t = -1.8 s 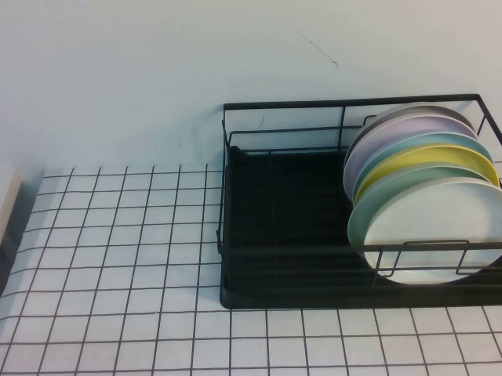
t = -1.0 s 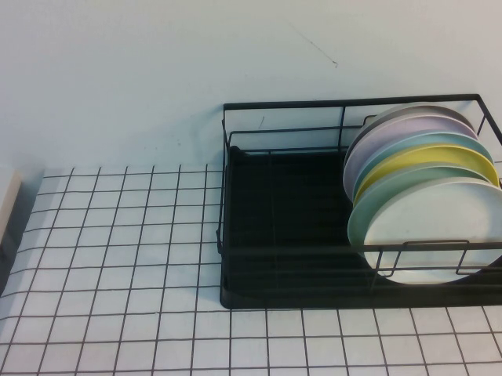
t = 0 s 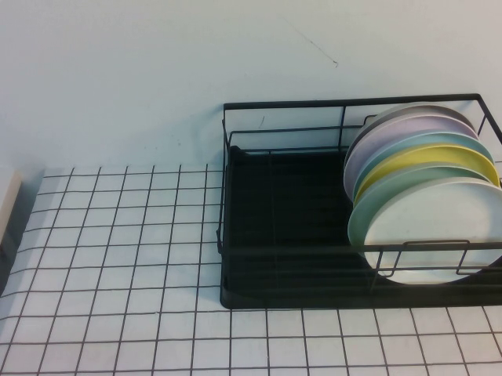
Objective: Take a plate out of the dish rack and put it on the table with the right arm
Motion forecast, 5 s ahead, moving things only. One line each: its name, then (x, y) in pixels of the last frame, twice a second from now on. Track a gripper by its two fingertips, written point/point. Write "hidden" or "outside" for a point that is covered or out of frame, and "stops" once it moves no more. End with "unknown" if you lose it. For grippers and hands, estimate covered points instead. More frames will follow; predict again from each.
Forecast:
pale blue-white plate: (436, 231) (436, 231) (436, 231) (436, 231) (435, 231) (435, 230) (436, 229) (435, 229) (451, 211) (450, 266) (418, 364)
right gripper: outside outside outside (493, 211)/(497, 170) (478, 209)/(481, 173) (463, 198)/(464, 176) (464, 188)/(464, 177) (464, 190)/(464, 178) outside outside outside

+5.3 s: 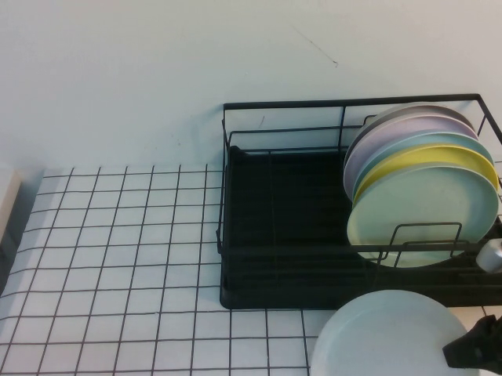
pale blue-white plate: (395, 362) (376, 370) stops
right gripper: (444, 351)/(449, 363) (469, 344)/(479, 360) outside outside outside outside outside outside outside outside outside

